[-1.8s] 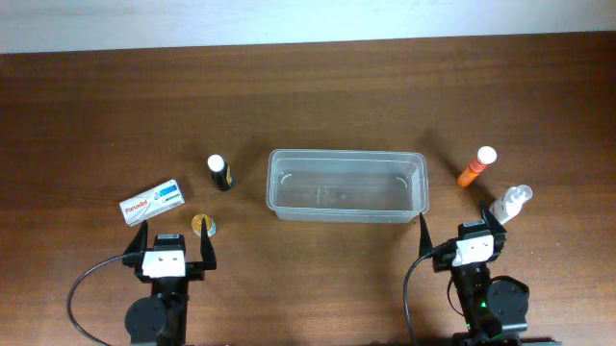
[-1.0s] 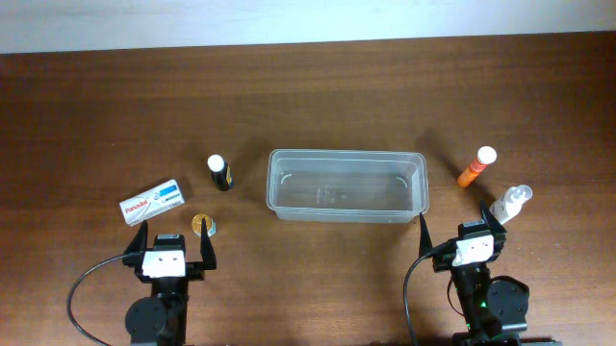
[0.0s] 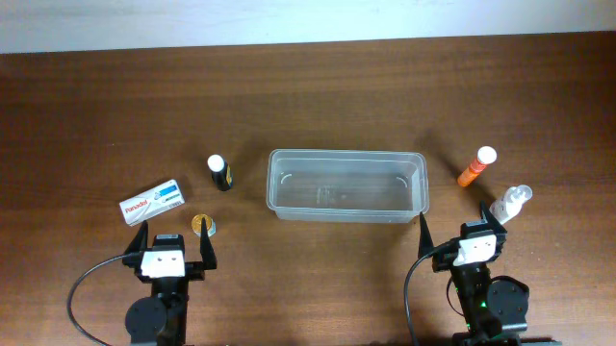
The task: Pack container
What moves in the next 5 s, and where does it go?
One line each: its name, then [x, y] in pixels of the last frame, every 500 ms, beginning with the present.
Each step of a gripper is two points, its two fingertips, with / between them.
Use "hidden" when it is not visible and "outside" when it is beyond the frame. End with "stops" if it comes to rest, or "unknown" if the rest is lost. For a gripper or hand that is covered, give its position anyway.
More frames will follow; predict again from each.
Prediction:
orange tube with white cap: [476, 167] [476, 167] [476, 167] [476, 167] [478, 168] [476, 165] [451, 154] [407, 164] stops
robot's left gripper: [148, 223]/[201, 221] [137, 212]/[193, 208] [144, 183]/[198, 181] [158, 179]/[207, 176] stops
robot's right gripper: [423, 215]/[474, 204] [438, 186]/[491, 182] [473, 125]/[527, 133] [464, 147]/[510, 158] [469, 156]/[487, 160] [476, 157]/[485, 159] [443, 137]/[454, 136] [397, 156]/[408, 154] [385, 168]/[417, 162] [436, 110]/[492, 112] [498, 173]/[546, 194]

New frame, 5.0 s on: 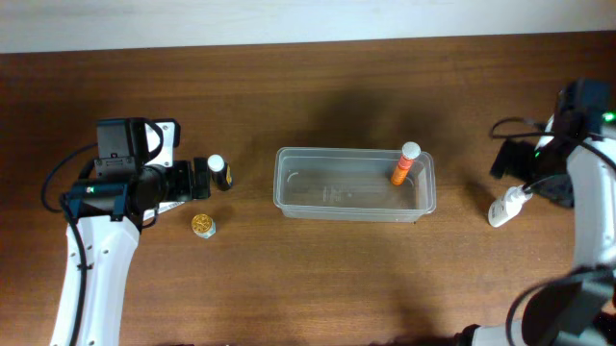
white bottle with clear cap: [509, 206] [509, 206] [509, 206] [509, 205] [502, 202] [468, 186] [435, 171] [424, 176] [419, 186] [415, 194] [415, 194]
robot's left gripper: [158, 178]/[207, 175] [158, 178]/[207, 175] [158, 178]/[207, 175] [158, 178]/[207, 175] [158, 178]/[207, 175] [158, 178]/[207, 175] [158, 178]/[207, 175] [158, 178]/[207, 175] [158, 178]/[207, 175] [153, 156]/[203, 151] [192, 169]/[233, 167]
robot's right gripper: [498, 173]/[546, 194] [494, 194]/[522, 208] [500, 197]/[516, 204] [502, 191]/[519, 199] [507, 193]/[515, 197] [504, 182]/[512, 184] [436, 152]/[444, 152] [412, 176]/[419, 176] [403, 181]/[433, 179] [474, 139]/[528, 153] [482, 158]/[530, 177]

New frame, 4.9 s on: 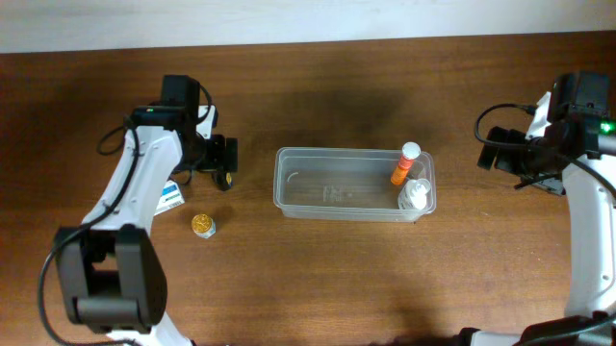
dark bottle with white cap: [220, 173] [222, 176] [223, 178] hidden [365, 178] stops
robot's left gripper: [190, 166]/[234, 164] [207, 167]/[219, 166] [227, 135]/[238, 136] [348, 152]/[358, 157] [364, 170]/[376, 176] [291, 128]/[342, 144] [165, 176]/[216, 166] [182, 235]/[223, 225] [195, 229]/[213, 225] [196, 232]/[213, 228] [257, 160]/[276, 162]

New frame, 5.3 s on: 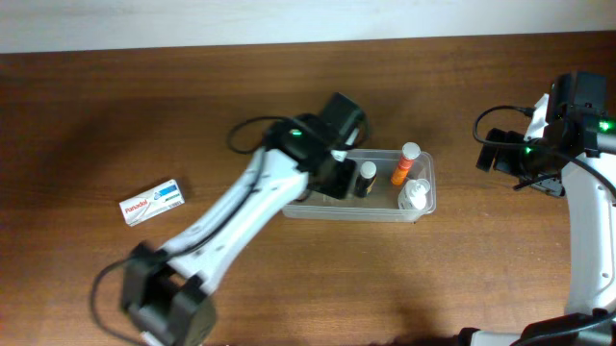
white Panadol box: [152, 202] [152, 202] hidden [152, 202] [152, 202] [154, 203] [158, 206] [169, 189] [227, 185] [302, 189] [325, 187]
robot's left gripper: [324, 179]/[342, 185] [337, 202]/[358, 210] [306, 148]/[347, 160] [127, 143]/[178, 125] [129, 186]/[175, 193] [132, 184]/[171, 203] [151, 199]/[176, 211] [163, 198]/[178, 204] [241, 136]/[255, 148] [315, 167]/[327, 186] [295, 131]/[325, 169]

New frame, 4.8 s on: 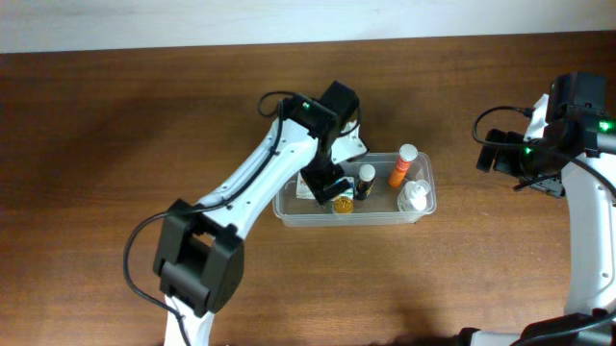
robot's left gripper: [307, 160]/[331, 197] [140, 80]/[201, 88] [77, 118]/[139, 107] [75, 212]/[143, 197] [110, 276]/[171, 263] [110, 276]/[171, 263] [111, 277]/[171, 264] [111, 277]/[171, 264] [111, 277]/[171, 264] [117, 274]/[178, 265] [137, 223]/[193, 218]
robot's right gripper: [480, 161]/[529, 179] [449, 139]/[500, 144] [437, 131]/[489, 132] [467, 195]/[525, 201] [455, 250]/[508, 257] [457, 250]/[511, 256] [444, 203]/[497, 200] [430, 211]/[479, 206] stops

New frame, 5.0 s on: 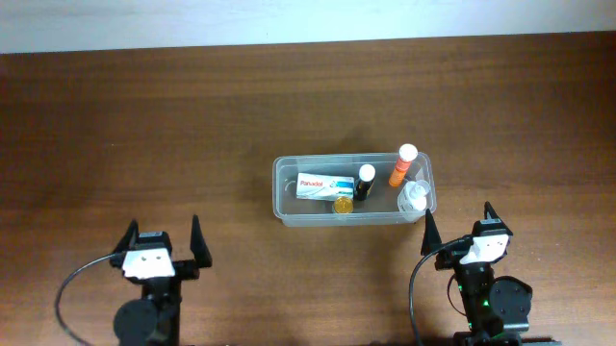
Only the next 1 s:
robot's left gripper: [137, 223]/[193, 218] [150, 225]/[203, 220] [151, 225]/[203, 221]

